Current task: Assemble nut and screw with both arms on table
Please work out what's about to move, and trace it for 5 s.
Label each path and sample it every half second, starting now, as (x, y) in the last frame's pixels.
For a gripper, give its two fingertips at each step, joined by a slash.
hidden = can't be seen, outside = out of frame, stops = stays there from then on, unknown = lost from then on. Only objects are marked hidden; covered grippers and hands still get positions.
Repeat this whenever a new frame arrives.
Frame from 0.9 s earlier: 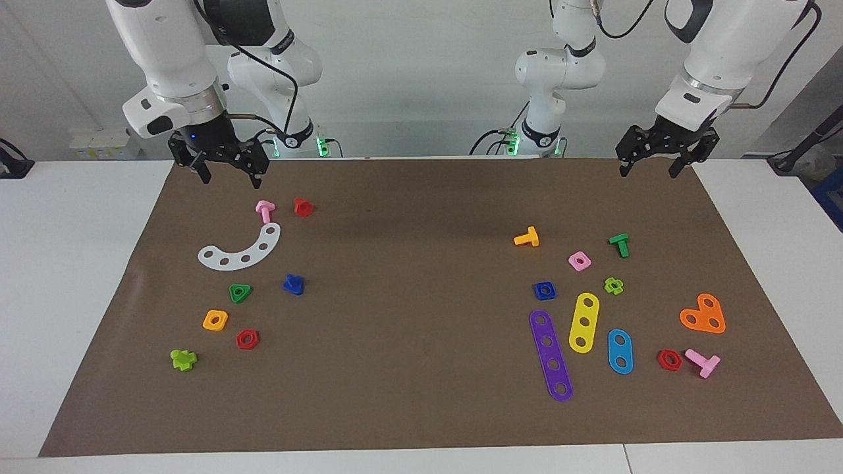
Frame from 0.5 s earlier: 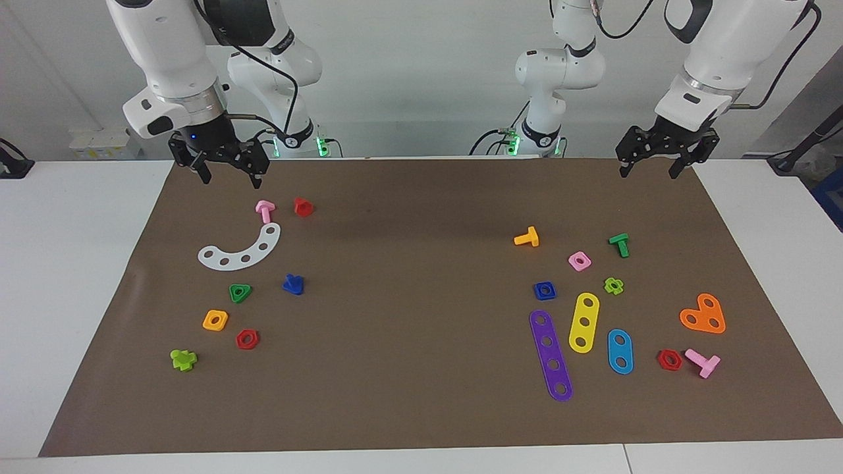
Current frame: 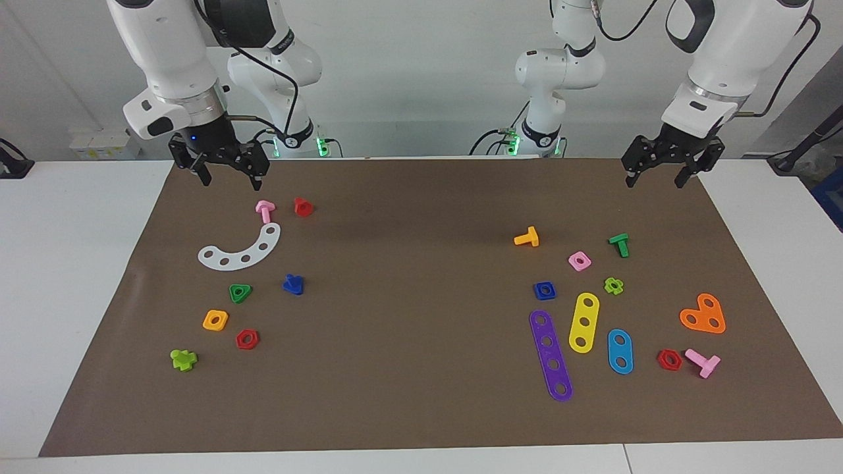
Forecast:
blue screw: (294, 284) (294, 284) (294, 284) (294, 284) (295, 284) (297, 284) (312, 284) (375, 267) (406, 261) (413, 263) (415, 263)
blue square nut: (544, 291) (544, 291) (544, 291) (544, 291) (546, 290) (548, 288) (554, 290) (552, 289) (540, 284) (522, 280) (494, 274)
robot's left gripper: (634, 185)/(679, 184) (597, 214)/(638, 216) (550, 258)/(587, 258) (533, 282)/(566, 280) (534, 287)/(560, 286) (539, 284)/(556, 283) (544, 285)/(561, 283) (541, 284)/(559, 282) (528, 280)/(546, 276) (512, 277)/(529, 273) (485, 272)/(502, 268)
robot's right gripper: (209, 183)/(255, 187) (220, 205)/(264, 208) (232, 236)/(274, 240) (255, 273)/(293, 275) (280, 281)/(306, 282) (288, 282)/(296, 282) (307, 281)/(315, 281) (370, 262)/(378, 263) (404, 257)/(411, 257) (411, 259)/(419, 260) (370, 249)/(404, 254)

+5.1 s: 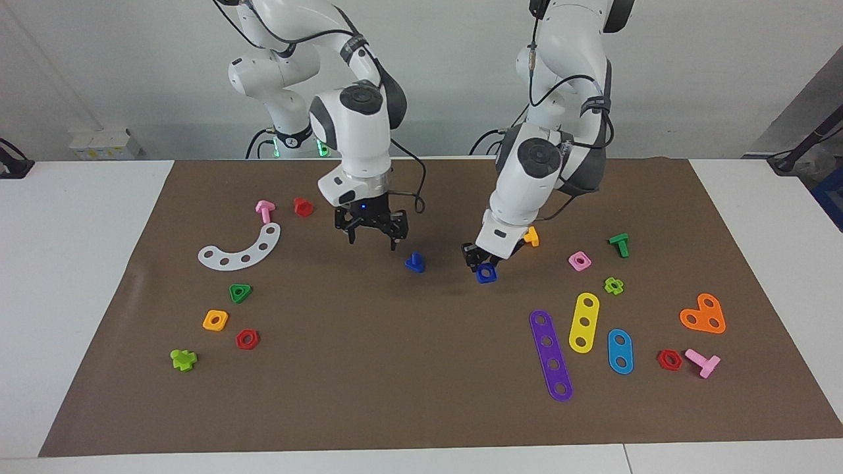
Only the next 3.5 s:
blue square nut: (486, 273) (448, 265) (422, 257) (415, 253) stops
robot's left gripper: (474, 270)/(491, 265) (437, 263)/(453, 258) (407, 255)/(423, 251) (404, 250)/(419, 245) (403, 251)/(419, 247) (426, 266)/(457, 253) (533, 241)/(568, 236) (606, 230)/(646, 233)
robot's right gripper: (353, 242)/(390, 248) (259, 221)/(300, 227) (202, 209)/(247, 213) (190, 203)/(237, 207) stops

